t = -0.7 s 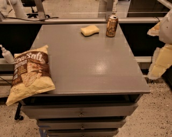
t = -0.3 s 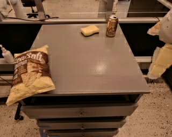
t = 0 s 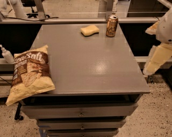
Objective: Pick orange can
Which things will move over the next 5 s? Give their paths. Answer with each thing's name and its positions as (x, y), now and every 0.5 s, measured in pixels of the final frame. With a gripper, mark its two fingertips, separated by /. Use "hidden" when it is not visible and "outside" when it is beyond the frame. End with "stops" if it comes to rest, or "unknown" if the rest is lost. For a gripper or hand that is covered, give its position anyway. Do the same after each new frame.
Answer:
robot gripper: (146, 73)/(146, 32) (138, 61)/(146, 28) (128, 50)/(143, 25) (121, 44)/(140, 24) (120, 43)/(139, 24) (113, 40)/(134, 24) (108, 36)/(129, 23) (107, 33)/(125, 23) (108, 31)/(118, 24) (109, 29)/(113, 25) (109, 29)/(113, 25)

